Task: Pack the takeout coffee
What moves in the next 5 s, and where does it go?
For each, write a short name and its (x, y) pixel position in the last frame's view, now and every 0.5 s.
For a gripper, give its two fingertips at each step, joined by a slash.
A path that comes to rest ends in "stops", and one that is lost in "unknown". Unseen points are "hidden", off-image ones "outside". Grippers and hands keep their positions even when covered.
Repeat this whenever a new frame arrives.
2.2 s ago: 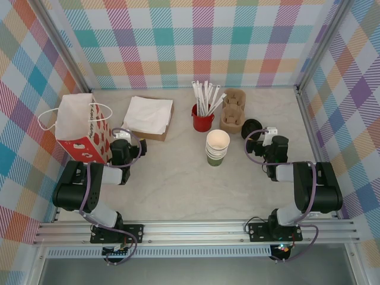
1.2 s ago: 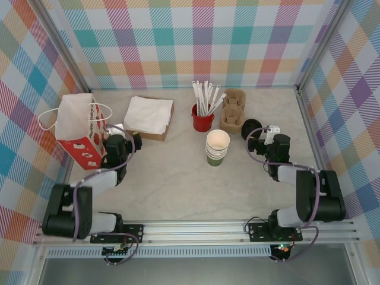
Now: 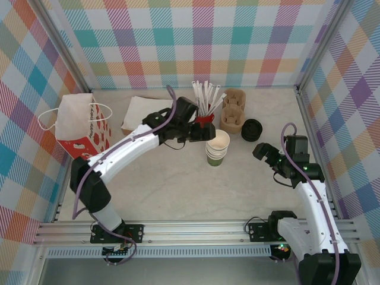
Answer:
green paper cup: (217, 144) (217, 144) (202, 136) (186, 129) (174, 122) (172, 119) (173, 119) (173, 118) (173, 118) (173, 117) (178, 115)
stack of paper cups: (217, 150) (217, 150) (202, 143) (187, 136) (175, 129) (173, 126) (173, 126) (174, 126) (173, 125) (173, 125) (178, 125)
robot's left gripper: (193, 137)/(212, 135) (201, 139)/(212, 139) (200, 139)/(202, 139) (185, 132)/(185, 132) (162, 118)/(164, 118) (160, 110)/(168, 110) (160, 114)/(166, 114) (160, 114)/(165, 114) (161, 114)/(163, 114) (162, 111)/(162, 111) (167, 110)/(167, 110)
robot's right gripper: (257, 151)/(275, 163) (257, 151)/(275, 163) (257, 151)/(274, 163) (257, 145)/(275, 157) (257, 146)/(275, 157) (257, 146)/(276, 158) (257, 147)/(275, 158) (257, 148)/(275, 159) (257, 148)/(275, 159) (256, 148)/(274, 159) (246, 141)/(261, 152)

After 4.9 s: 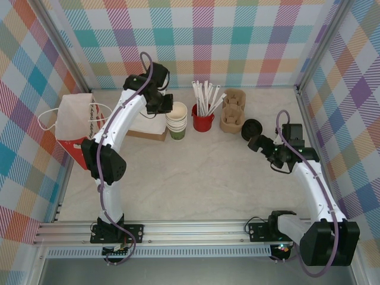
green paper cup: (177, 115) (180, 115) (190, 128) (201, 142) (208, 151) (209, 155) (211, 159) stops
black cup lid: (252, 129) hidden hidden hidden (252, 129) (252, 129) (252, 129) (252, 128) (253, 127) (248, 128) (241, 129)
robot's left gripper: (166, 110)/(166, 110) (169, 111)/(169, 111) (168, 110)/(168, 110) (172, 118)/(172, 118) (202, 149)/(202, 149) (202, 155)/(202, 155) (196, 153)/(206, 154) (192, 149)/(203, 150) (190, 146)/(203, 147) (189, 144)/(202, 145) (197, 135)/(214, 133)
robot's right gripper: (251, 145)/(267, 156) (213, 134)/(225, 145) (204, 129)/(217, 138) (241, 127)/(257, 137) (255, 130)/(269, 136) (257, 127)/(267, 129) (257, 126)/(264, 127) (259, 127)/(262, 128) (260, 127)/(263, 127) (260, 129)/(264, 130) (257, 127)/(260, 128)

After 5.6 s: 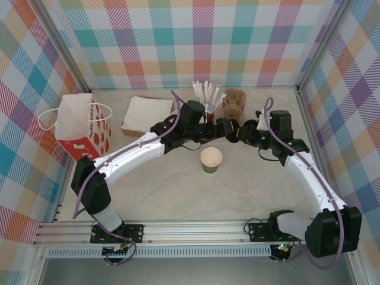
black cup lid: (233, 131) (226, 133) (220, 134) hidden hidden hidden hidden (220, 142) (219, 138) (215, 136) (211, 136)
robot's left gripper: (217, 134)/(231, 129) (221, 135)/(227, 132) (214, 135)/(218, 135) (209, 140)/(213, 142) (212, 138)/(215, 141) (214, 137)/(218, 140) (210, 138)/(220, 145) (183, 126)/(202, 130) (183, 135)/(198, 124) (198, 141)/(207, 124) (204, 140)/(211, 123)
robot's right gripper: (237, 132)/(240, 133) (230, 135)/(232, 135) (228, 130)/(232, 132) (226, 126)/(234, 136) (221, 126)/(227, 138) (218, 127)/(222, 136) (217, 131)/(218, 134) (220, 134)/(221, 136) (218, 130)/(218, 131) (214, 130)/(214, 131) (210, 131)/(210, 131)

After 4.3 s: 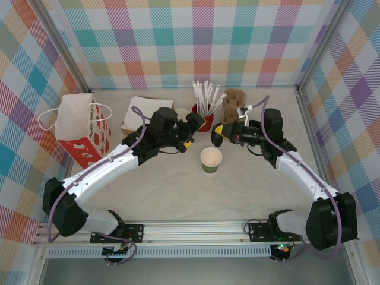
black cup lid: (217, 135) (212, 136) (211, 135) (210, 134) (210, 133) (210, 133) (206, 136) (201, 141) (205, 149) (207, 153) (209, 155)
robot's left gripper: (193, 139)/(204, 122) (202, 141)/(211, 123) (205, 138)/(210, 123) (205, 138)/(210, 122) (207, 138)/(211, 121) (207, 138)/(211, 121) (203, 141)/(209, 127) (193, 144)/(204, 134) (197, 148)/(212, 144) (199, 151)/(214, 150) (202, 152)/(217, 152)
robot's right gripper: (216, 130)/(217, 131) (210, 131)/(211, 131) (210, 129)/(210, 129) (209, 128)/(210, 129) (209, 127)/(210, 128) (209, 127)/(210, 128) (210, 134)/(212, 135) (230, 138)/(242, 142) (249, 154)/(270, 161) stops

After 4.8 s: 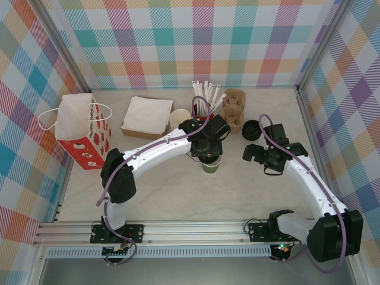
robot's left gripper: (201, 151)/(216, 150) (203, 153)/(217, 153) (204, 154)/(219, 154) (203, 155)/(220, 154) (201, 155)/(223, 154) (195, 145)/(214, 142) (188, 157)/(203, 152) (191, 162)/(205, 157) (192, 162)/(205, 157) stops
robot's right gripper: (248, 156)/(269, 163) (247, 156)/(268, 163) (246, 156)/(267, 163) (245, 156)/(265, 163) (243, 156)/(263, 164) (234, 151)/(250, 157) (218, 153)/(232, 157) (217, 156)/(229, 160) stops

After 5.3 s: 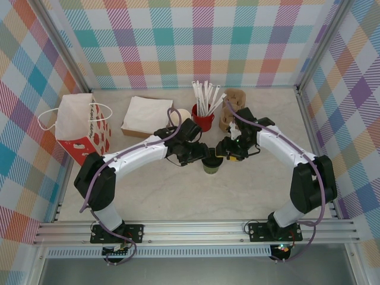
robot's left gripper: (193, 160)/(205, 156) (180, 150)/(196, 143) (172, 153)/(188, 146) (170, 154)/(186, 147) (179, 154)/(194, 147) (186, 155)/(199, 149) (186, 154)/(200, 147) (188, 154)/(201, 147) stops
robot's right gripper: (218, 156)/(227, 158) (212, 152)/(225, 158) (205, 148)/(217, 155) (198, 140)/(210, 146) (205, 132)/(218, 136) (216, 150)/(224, 153) (220, 147)/(227, 149) (219, 149)/(225, 152) stops

